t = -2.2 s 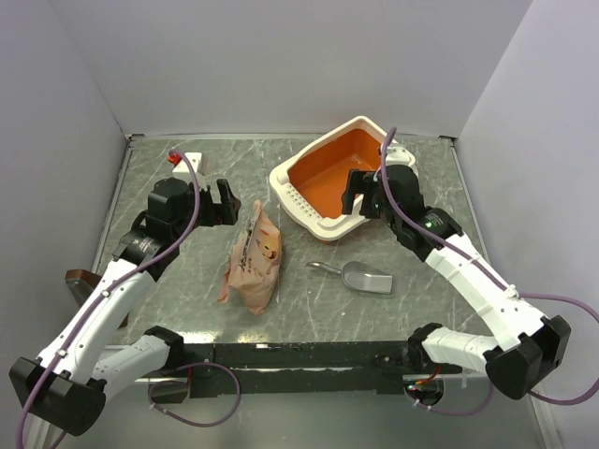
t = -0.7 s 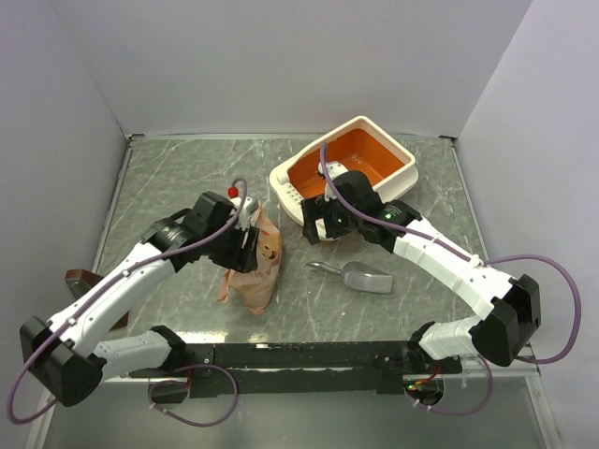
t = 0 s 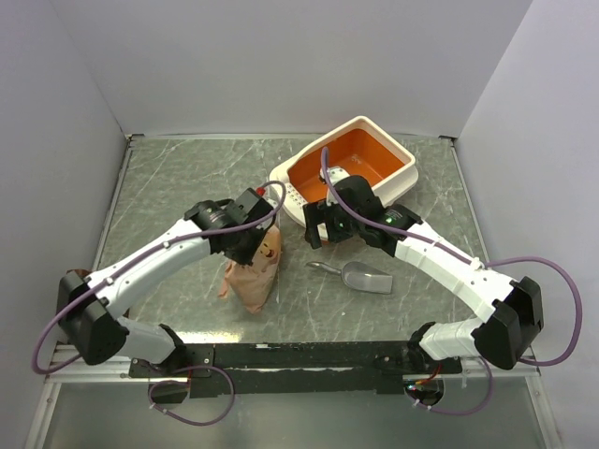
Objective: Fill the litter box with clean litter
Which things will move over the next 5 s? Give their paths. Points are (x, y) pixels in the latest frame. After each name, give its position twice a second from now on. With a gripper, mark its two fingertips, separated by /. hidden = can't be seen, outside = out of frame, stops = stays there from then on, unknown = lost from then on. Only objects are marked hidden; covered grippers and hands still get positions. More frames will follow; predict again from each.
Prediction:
peach cat litter bag: (254, 262) (251, 247) (241, 254) (234, 270) (230, 274) stops
orange and white litter box: (343, 177) (345, 175) (345, 175) (346, 174) (346, 171) (348, 164) (352, 156) stops
white bag clip: hidden hidden (248, 242) (245, 245) (240, 249) stops
robot's left gripper: (244, 259)/(244, 259) (253, 228)/(253, 228) (236, 235)/(236, 235) (250, 245)/(250, 245) (244, 225)/(245, 227) (221, 211)/(225, 212) (207, 225)/(213, 224) (199, 241)/(210, 237) (197, 247)/(213, 241) stops
robot's right gripper: (307, 237)/(336, 227) (317, 230)/(348, 221) (325, 243)/(354, 232) (328, 237)/(358, 237) (315, 234)/(344, 237) (317, 209)/(344, 214) (287, 220)/(309, 205) (265, 247)/(263, 213) (250, 262)/(237, 230) (243, 263)/(233, 235) (239, 252)/(236, 244)

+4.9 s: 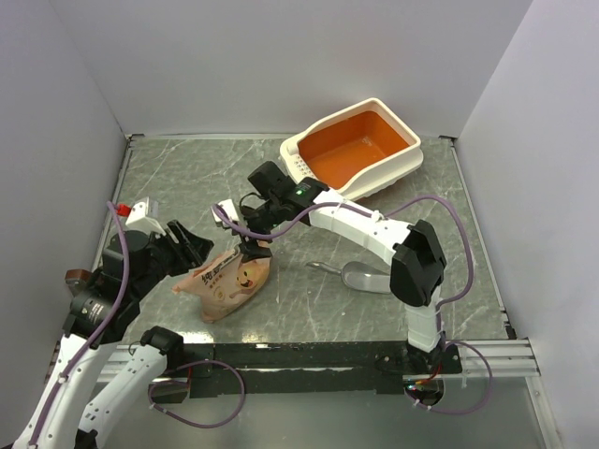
white bag clip: (239, 251) (241, 251) (274, 245) (331, 235) (383, 227) (396, 238) (392, 246) (386, 244) stops
robot's left gripper: (194, 247)/(211, 242) (194, 247)/(211, 242) (193, 247)/(211, 242) (204, 239)/(221, 234) (210, 235)/(228, 232) (215, 231)/(232, 229) (214, 231)/(232, 228) (198, 221)/(226, 213) (175, 244)/(201, 223) (172, 282)/(191, 249) (181, 288)/(201, 256)
robot's right gripper: (242, 262)/(233, 237) (238, 247)/(238, 247) (260, 239)/(260, 239) (338, 202)/(338, 202) (382, 211)/(382, 211) (400, 225)/(400, 225) (390, 235)/(404, 238) (344, 200)/(368, 198) (293, 212)/(314, 207) (285, 227)/(304, 222) (281, 229)/(299, 223)

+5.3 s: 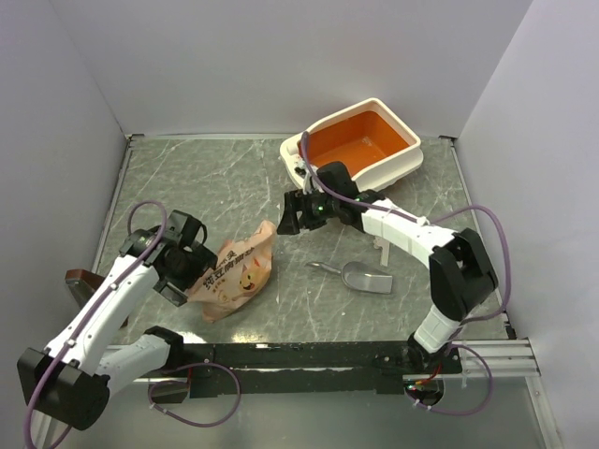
peach cat litter bag: (233, 273) (233, 273) (234, 273) (242, 261) (265, 249) (271, 247) (271, 247) (272, 245) (274, 239) (276, 235) (278, 237)
robot's left gripper: (189, 298)/(212, 270) (193, 294)/(217, 266) (196, 291)/(219, 265) (191, 237)/(219, 214) (191, 227)/(220, 206) (205, 244)/(232, 225) (220, 237)/(244, 217) (233, 229)/(246, 218) (235, 211)/(235, 211) (237, 206)/(237, 206) (254, 211)/(254, 211)
robot's right gripper: (277, 232)/(295, 227) (262, 233)/(274, 227) (258, 235)/(258, 235) (266, 218)/(266, 218) (311, 217)/(311, 217) (305, 213)/(319, 210) (307, 215)/(320, 211) (308, 218)/(320, 215) (299, 217)/(311, 208) (277, 203)/(282, 183) (279, 211)/(277, 187)

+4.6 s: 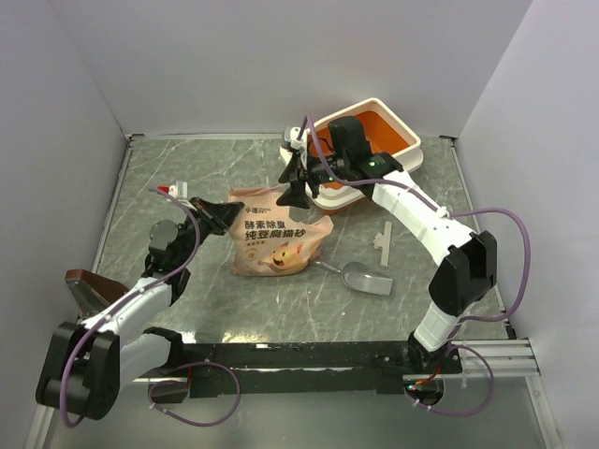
peach cat litter bag: (276, 234) (278, 239) (279, 245) (274, 231) (272, 224) (270, 225) (268, 223) stops
robot's left gripper: (242, 203)/(242, 203) (256, 214)/(256, 214) (253, 221)/(253, 221) (185, 178)/(201, 174) (176, 199)/(195, 192) (179, 205)/(198, 198) (188, 206)/(207, 199) (191, 206)/(209, 200) (189, 207)/(208, 201) stops
robot's right gripper: (277, 203)/(279, 182) (272, 210)/(270, 186) (261, 224)/(261, 224) (252, 205)/(252, 205) (255, 190)/(255, 190) (234, 200)/(247, 184) (300, 202)/(322, 182) (295, 247)/(308, 225) (283, 249)/(291, 229) (281, 242)/(281, 242) (285, 234)/(286, 232)

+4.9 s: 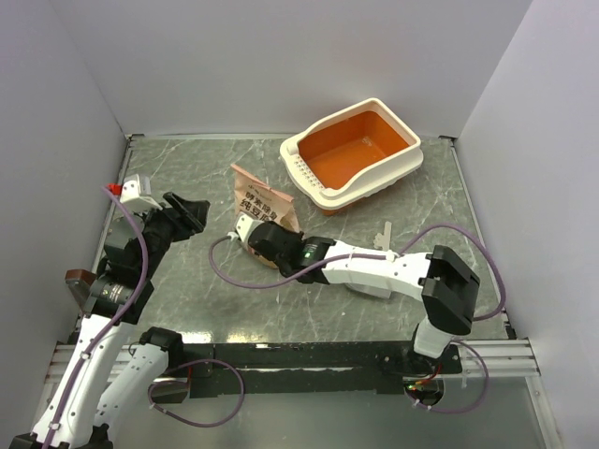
metal scoop: (358, 279) (358, 279) (358, 279) (358, 279) (359, 279) (359, 278) (360, 278) (354, 271) (342, 257) (321, 272) (298, 294)
robot's left gripper: (186, 207)/(206, 202) (187, 208)/(207, 203) (185, 207)/(210, 202) (189, 209)/(218, 206) (189, 210)/(218, 209) (190, 211)/(218, 209) (191, 212)/(220, 211) (194, 214)/(222, 212) (196, 213)/(224, 211) (198, 202)/(226, 204) (223, 232)/(243, 236)
robot's right gripper: (285, 234)/(285, 234) (282, 239)/(294, 222) (333, 225)/(355, 212) (343, 273)/(367, 270) (343, 272)/(360, 276) (342, 268)/(357, 275) (346, 268)/(346, 268) (348, 269)/(348, 269) (338, 260)/(338, 260) (315, 289)/(315, 289) (308, 316)/(308, 316)

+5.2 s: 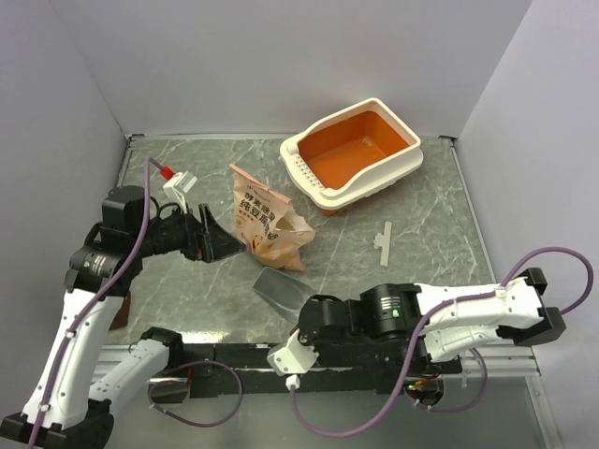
metal scoop: (290, 300) (265, 296) (260, 281) (258, 281) (262, 277) (266, 263) (269, 237) (271, 235) stops
robot's left gripper: (227, 242)/(245, 246) (231, 258)/(245, 262) (232, 262)/(243, 267) (238, 266)/(238, 266) (238, 263)/(238, 263) (243, 251)/(243, 251) (237, 228)/(237, 228) (240, 226)/(240, 226) stops
robot's right gripper: (305, 318)/(305, 318) (283, 312)/(283, 312) (276, 297)/(276, 297) (275, 296)/(275, 296) (281, 289)/(271, 265) (298, 212)/(319, 189) (312, 216)/(326, 212) (324, 228)/(327, 222) (321, 232)/(321, 226) (314, 239)/(313, 233) (309, 238)/(309, 234)

